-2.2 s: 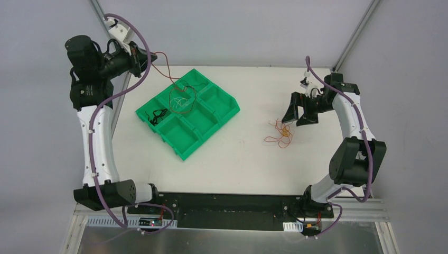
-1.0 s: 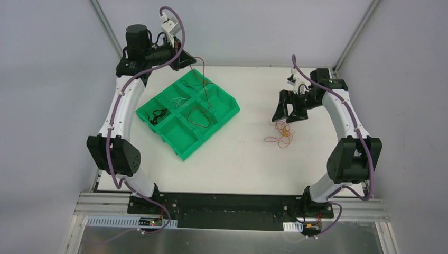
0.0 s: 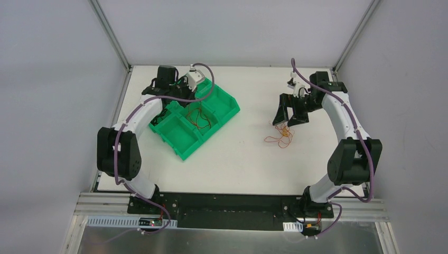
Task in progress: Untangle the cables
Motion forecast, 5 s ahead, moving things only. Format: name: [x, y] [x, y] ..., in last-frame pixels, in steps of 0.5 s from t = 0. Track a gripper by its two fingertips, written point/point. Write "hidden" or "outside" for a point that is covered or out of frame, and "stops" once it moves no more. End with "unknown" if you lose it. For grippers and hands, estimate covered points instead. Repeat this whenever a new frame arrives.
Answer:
yellow cable: [285, 132] [285, 132] [285, 132] [285, 132] [278, 129] [259, 122] [251, 127] [249, 130] [233, 113] [234, 113] [235, 119]
orange cable: [280, 135] [280, 135] [280, 135] [280, 135] [272, 135] [251, 129] [245, 137] [244, 139] [231, 121] [233, 120] [233, 127]
robot's left gripper: [195, 99]/[195, 99] [193, 110]/[196, 114] [186, 96]/[196, 108] [189, 89]/[200, 98] [192, 90]/[202, 101] [220, 99]/[223, 111] [235, 109]/[236, 122] [239, 117]/[239, 117] [227, 106]/[227, 106] [229, 102]/[229, 102] [232, 106]/[232, 106]
robot's right gripper: [274, 124]/[288, 125] [275, 126]/[289, 127] [277, 127]/[291, 128] [281, 128]/[294, 128] [277, 121]/[277, 121] [256, 111]/[256, 111] [245, 120]/[245, 120] [244, 121]/[245, 121] [255, 126]/[255, 126] [246, 125]/[256, 113] [247, 124]/[253, 108]

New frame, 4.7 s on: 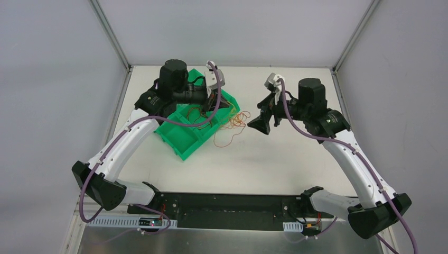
yellow cable: [234, 117] [237, 120] [226, 94] [202, 62] [189, 67] [183, 83] [177, 91] [174, 94] [172, 94] [172, 96] [172, 101]
orange cable: [233, 126] [232, 127] [248, 124] [264, 142] [273, 143] [260, 112] [246, 91] [236, 78] [226, 71] [222, 86] [219, 101]
robot's left gripper: [230, 104]/[230, 104] [234, 106]/[234, 106] [220, 92]/[220, 92] [187, 46]/[187, 46] [169, 47]/[169, 47] [170, 77]/[170, 77] [161, 86]/[161, 86] [159, 90]/[159, 90] [158, 90]/[158, 90] [158, 90]/[158, 90] [159, 96]/[159, 96]
robot's right gripper: [248, 123]/[257, 106] [246, 120]/[247, 117] [263, 121]/[263, 121] [290, 144]/[290, 144] [295, 144]/[295, 144] [276, 95]/[276, 95] [253, 66]/[253, 66] [247, 53]/[247, 53] [237, 46]/[237, 46] [233, 73]/[233, 73] [223, 93]/[223, 93]

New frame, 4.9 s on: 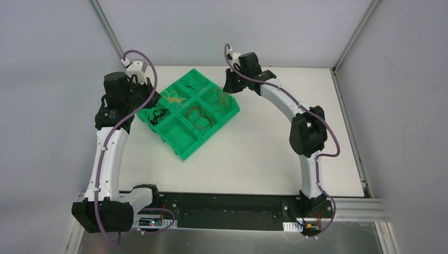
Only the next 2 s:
yellow cable: [173, 99] [172, 113] [175, 131] [176, 136] [176, 135]
orange cable: [221, 100] [218, 106] [223, 110] stops
robot's left gripper: [159, 95]/[159, 95] [162, 109]/[162, 109] [169, 125]/[169, 125] [158, 99]/[176, 104] [153, 92]/[172, 88]
robot's right gripper: [225, 90]/[225, 90] [215, 98]/[220, 96] [233, 84]/[248, 80] [273, 88]/[290, 90] [285, 104]/[302, 109]

